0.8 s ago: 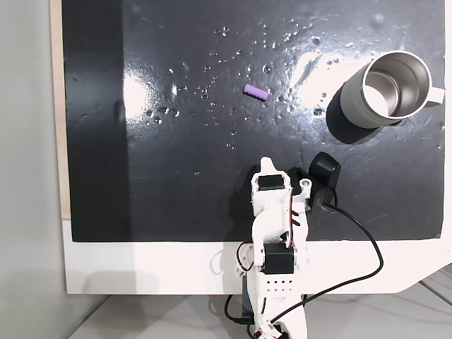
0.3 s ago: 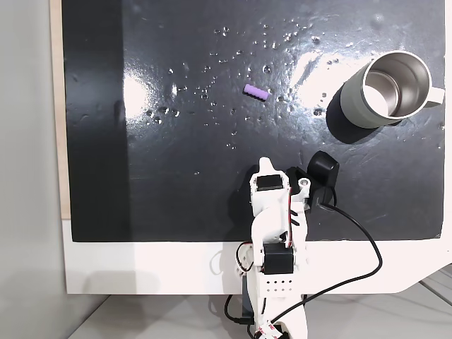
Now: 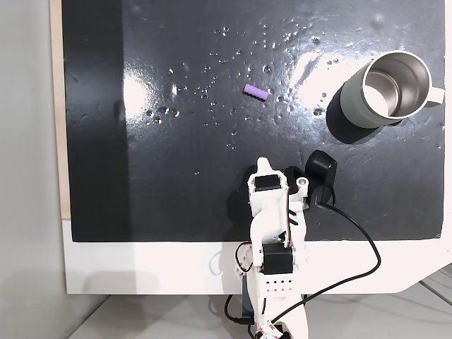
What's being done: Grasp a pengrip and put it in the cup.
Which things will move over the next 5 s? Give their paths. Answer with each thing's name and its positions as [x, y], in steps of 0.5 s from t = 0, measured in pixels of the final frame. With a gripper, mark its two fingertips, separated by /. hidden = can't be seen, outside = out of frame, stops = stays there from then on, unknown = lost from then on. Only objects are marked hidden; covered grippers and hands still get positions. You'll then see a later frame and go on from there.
purple pen grip: [256, 92] [256, 92] [256, 92] [256, 92] hidden hidden hidden hidden hidden hidden [391, 90]
gripper: [269, 159]/[269, 159] [264, 142]/[264, 142] [264, 125]/[264, 125] [259, 113]/[270, 99] [255, 103]/[267, 88] [255, 96]/[266, 81] [252, 101]/[263, 85] [261, 97]/[261, 96] [322, 104]/[322, 103] [389, 93]/[389, 92] [402, 85]/[402, 84]

